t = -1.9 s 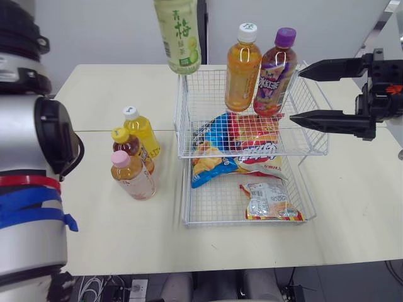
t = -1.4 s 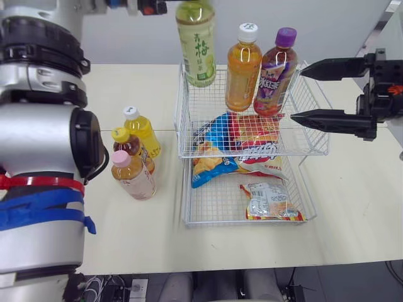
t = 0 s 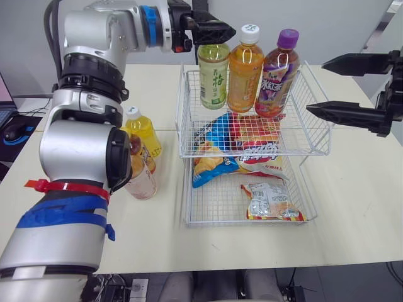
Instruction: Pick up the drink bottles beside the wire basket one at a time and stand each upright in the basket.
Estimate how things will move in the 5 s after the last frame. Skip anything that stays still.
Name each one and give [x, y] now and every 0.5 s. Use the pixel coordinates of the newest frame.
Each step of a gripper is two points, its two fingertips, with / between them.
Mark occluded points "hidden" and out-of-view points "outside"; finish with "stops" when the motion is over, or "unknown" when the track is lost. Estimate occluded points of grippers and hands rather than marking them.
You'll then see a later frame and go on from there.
peach tea bottle with pink cap: [134, 176] [134, 176] [134, 176] [134, 176] [134, 176] [134, 176] [134, 176] [137, 174] [127, 151] [114, 122] [129, 88]
left gripper: [223, 21]/[236, 31] [211, 0]/[229, 8] [142, 0]/[161, 0] [42, 84]/[71, 101] [50, 160]/[79, 175] [101, 141]/[134, 150] [119, 146]/[144, 152] [128, 147]/[143, 150] [119, 112]/[132, 118] [107, 70]/[119, 78] [127, 31]/[138, 39]
right gripper: [321, 66]/[306, 107] [334, 64]/[315, 104] [338, 64]/[321, 111] [276, 97]/[276, 142] [249, 108]/[259, 154] [251, 109]/[261, 154] [250, 109]/[261, 154] [251, 106]/[261, 152] [262, 100]/[269, 146] [275, 92]/[279, 138] [286, 86]/[288, 132]

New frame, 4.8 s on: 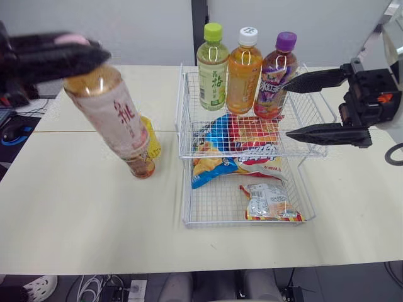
peach tea bottle with pink cap: [106, 104] [164, 62] [223, 65] [253, 78] [283, 91] stops
left gripper: [100, 44]/[111, 55] [168, 13]/[177, 16] [244, 5]/[252, 11] [278, 27]/[286, 35] [312, 50]/[321, 59] [306, 18]/[321, 20] [262, 0]/[282, 5] [140, 9]/[163, 27] [54, 89]/[85, 104] [64, 132]/[96, 143] [100, 129]/[132, 134]
right gripper: [282, 87]/[285, 134] [292, 83]/[292, 129] [317, 78]/[311, 122] [325, 83]/[316, 125] [332, 88]/[322, 129] [335, 83]/[323, 126] [331, 79]/[319, 123] [336, 72]/[324, 118] [278, 91]/[279, 140] [248, 102]/[254, 150] [245, 106]/[252, 153]

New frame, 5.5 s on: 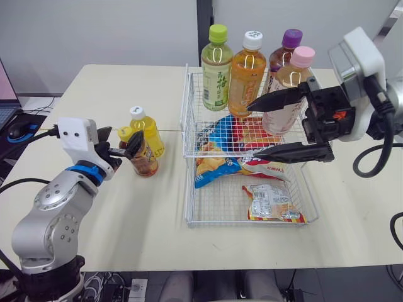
iced tea bottle with yellow cap: [134, 154] [136, 155] [127, 137] [97, 93] [128, 44] [208, 59] [244, 87] [248, 92] stops
left gripper: [112, 127]/[142, 131] [121, 128]/[140, 131] [113, 103]/[128, 108] [81, 36]/[95, 43] outside [242, 7]/[251, 14] [264, 41]/[273, 53] [268, 31]/[283, 50] [251, 11]/[271, 24] [183, 3]/[208, 12] [87, 37]/[120, 56]
right gripper: [246, 108]/[253, 155] [250, 106]/[256, 153] [261, 95]/[266, 143] [276, 87]/[279, 134] [286, 86]/[287, 131] [298, 82]/[295, 127] [306, 85]/[300, 127] [310, 84]/[303, 126] [312, 82]/[304, 125] [298, 80]/[293, 125] [265, 83]/[266, 132]

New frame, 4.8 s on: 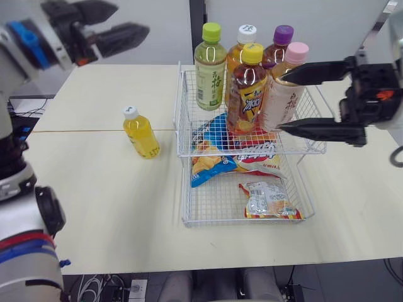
yellow drink bottle with white cap: [142, 133] [142, 133] [142, 133] [142, 133] [143, 133] [142, 130] [123, 111] [115, 62] [150, 33] [194, 67] [204, 82]
left gripper: [118, 8]/[149, 30] [41, 82]/[77, 95] [96, 105]/[126, 115] [115, 106]/[138, 111] [130, 106]/[147, 109] [128, 103]/[144, 106] [108, 78]/[124, 83] [87, 36]/[103, 46] outside [201, 10]/[211, 19] [209, 30]/[221, 45]
right gripper: [278, 78]/[278, 126] [247, 91]/[249, 139] [241, 92]/[242, 140] [240, 95]/[243, 143] [240, 95]/[243, 144] [245, 87]/[245, 134] [268, 82]/[266, 129] [300, 75]/[296, 123] [311, 77]/[309, 124] [317, 79]/[315, 126] [320, 78]/[316, 124]

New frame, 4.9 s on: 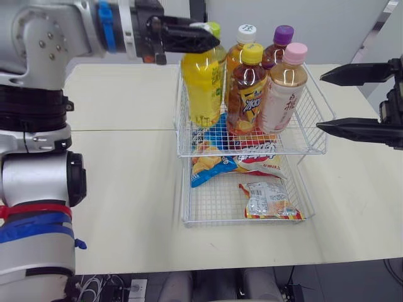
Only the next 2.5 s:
yellow drink bottle with white cap: [203, 79] [207, 94] stops
left gripper: [208, 26]/[220, 42] [213, 45]/[224, 61] [205, 33]/[220, 55] [180, 12]/[194, 39] [119, 59]/[142, 77] [57, 105]/[90, 115]
right gripper: [320, 78]/[316, 125] [321, 77]/[315, 124] [324, 76]/[318, 123] [329, 71]/[322, 118] [360, 71]/[343, 112] [391, 71]/[365, 106]

